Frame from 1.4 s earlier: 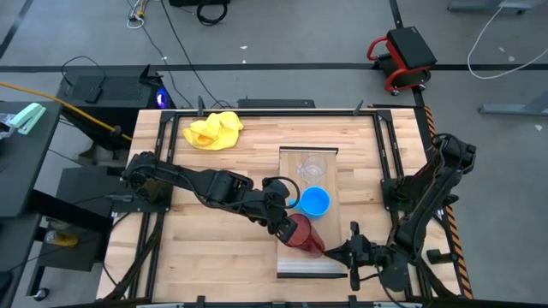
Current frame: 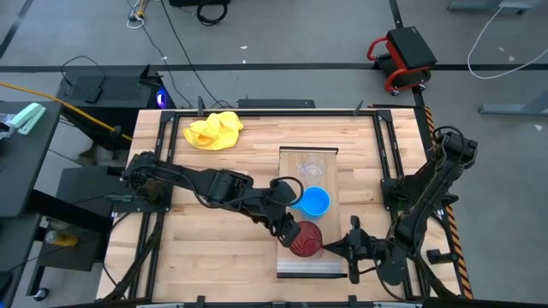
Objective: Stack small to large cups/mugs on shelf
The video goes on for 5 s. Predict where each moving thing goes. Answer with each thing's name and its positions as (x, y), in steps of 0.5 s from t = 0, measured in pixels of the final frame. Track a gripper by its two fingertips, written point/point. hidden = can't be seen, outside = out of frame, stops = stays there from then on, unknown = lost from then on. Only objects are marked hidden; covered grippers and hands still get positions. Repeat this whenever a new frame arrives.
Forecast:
dark red translucent cup: (305, 239) (307, 240) (309, 241) (310, 241) (309, 239) (309, 239) (310, 239) (313, 240) stops
robot's left gripper: (297, 227)/(299, 229) (299, 229)/(301, 231) (299, 227)/(302, 230) (303, 227)/(305, 231) (289, 217)/(291, 221) (264, 227)/(267, 230) (288, 235)/(290, 238) (293, 235)/(295, 239) (296, 237)/(298, 240) (296, 235)/(298, 239) (269, 227)/(271, 230)
robot's right gripper: (324, 246)/(324, 246) (325, 245)/(325, 245) (327, 248)/(327, 248) (326, 247)/(326, 247) (327, 249)/(327, 249) (326, 249)/(326, 248) (322, 244)/(323, 243) (322, 243)/(322, 243) (322, 243)/(323, 243) (323, 244)/(323, 244) (342, 246)/(342, 246)

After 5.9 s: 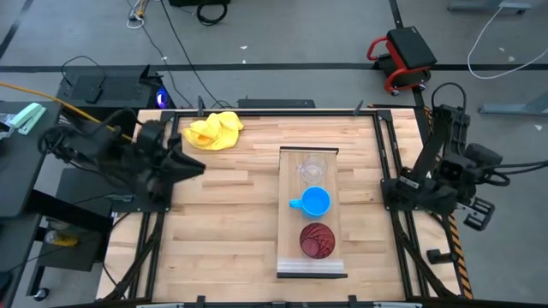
robot's left gripper: (207, 168)/(205, 172) (164, 181)/(158, 184) (104, 169)/(96, 173) (102, 169)/(95, 174) (133, 182)/(128, 186) (158, 197)/(153, 201) (184, 202)/(180, 205) (198, 205)/(195, 209) (205, 210)/(203, 214) stops
robot's right gripper: (419, 201)/(418, 201) (529, 229)/(527, 229) outside (503, 153)/(501, 152) (481, 170)/(480, 170) (456, 184)/(455, 183) (415, 199)/(414, 198) (371, 212)/(370, 211) (361, 217)/(361, 216) stops

